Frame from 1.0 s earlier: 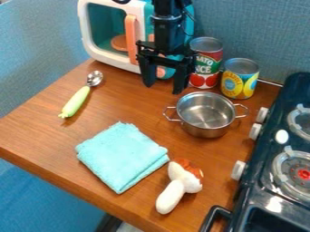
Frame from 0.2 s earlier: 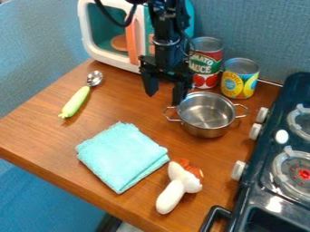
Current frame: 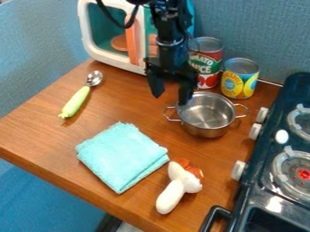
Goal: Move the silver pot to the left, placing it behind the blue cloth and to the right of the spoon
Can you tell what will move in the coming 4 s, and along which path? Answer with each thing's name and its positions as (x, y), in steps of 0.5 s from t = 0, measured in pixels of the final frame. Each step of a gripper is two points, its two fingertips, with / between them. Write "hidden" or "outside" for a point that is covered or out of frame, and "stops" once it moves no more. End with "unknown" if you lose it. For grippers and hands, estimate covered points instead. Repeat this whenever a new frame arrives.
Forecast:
silver pot: (206, 114) (206, 114) (205, 114) (204, 111) (188, 96) (151, 87) (138, 91) (134, 96) (131, 102)
black robot gripper: (157, 97)/(182, 105) (163, 101)/(187, 109) (173, 108)/(183, 113) (174, 106)/(181, 111) (158, 91)/(164, 94) (122, 82)/(129, 85) (110, 86)/(118, 89) (100, 84)/(116, 87) (89, 82)/(114, 86)

